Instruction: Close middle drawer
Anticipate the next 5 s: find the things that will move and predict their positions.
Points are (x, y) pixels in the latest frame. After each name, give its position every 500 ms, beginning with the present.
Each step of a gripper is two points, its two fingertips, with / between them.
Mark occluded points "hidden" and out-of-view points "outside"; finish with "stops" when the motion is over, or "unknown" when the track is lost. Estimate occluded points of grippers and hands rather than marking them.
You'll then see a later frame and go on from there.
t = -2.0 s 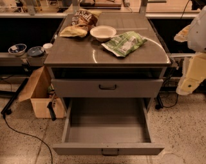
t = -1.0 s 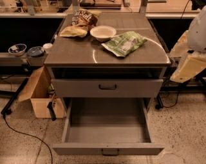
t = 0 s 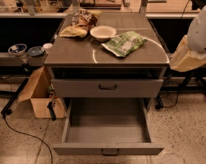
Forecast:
robot gripper with yellow fingers: (170, 65)/(172, 68) (169, 77)/(171, 81) (168, 95)/(170, 99) (163, 112)/(165, 117) (157, 127)/(160, 132) (155, 130)/(158, 136) (154, 132)/(156, 137) (150, 138)/(153, 144) (148, 145)/(150, 150) (147, 150)/(150, 155) (146, 153)/(148, 158)

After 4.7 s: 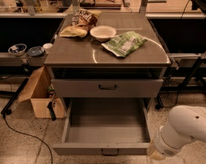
grey drawer with black handle: (108, 127) (108, 127) (108, 127) (108, 127) (108, 127) (108, 127) (108, 127) (108, 126) (108, 122) (107, 116) (107, 114)
robot gripper with yellow fingers: (147, 152)/(149, 156) (145, 154)/(147, 159) (140, 154)/(143, 159) (141, 155)/(143, 160) (140, 158)/(142, 162) (138, 161)/(140, 163) (136, 159)/(138, 162) (134, 155)/(137, 159) (135, 147)/(137, 150) (134, 137)/(136, 140) (133, 133)/(136, 136)

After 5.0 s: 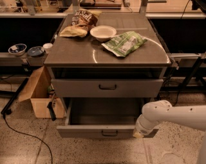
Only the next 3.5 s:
grey drawer with black handle: (107, 114) (107, 112) (107, 110) (107, 106) (107, 103) (107, 101) (107, 100) (107, 99)
robot gripper with yellow fingers: (133, 133)/(136, 136) (133, 133)/(136, 135) (133, 129)/(135, 132) (132, 125)/(134, 128) (131, 120)/(133, 123) (130, 125)/(132, 127) (129, 129)/(131, 131) (129, 132)/(131, 134)

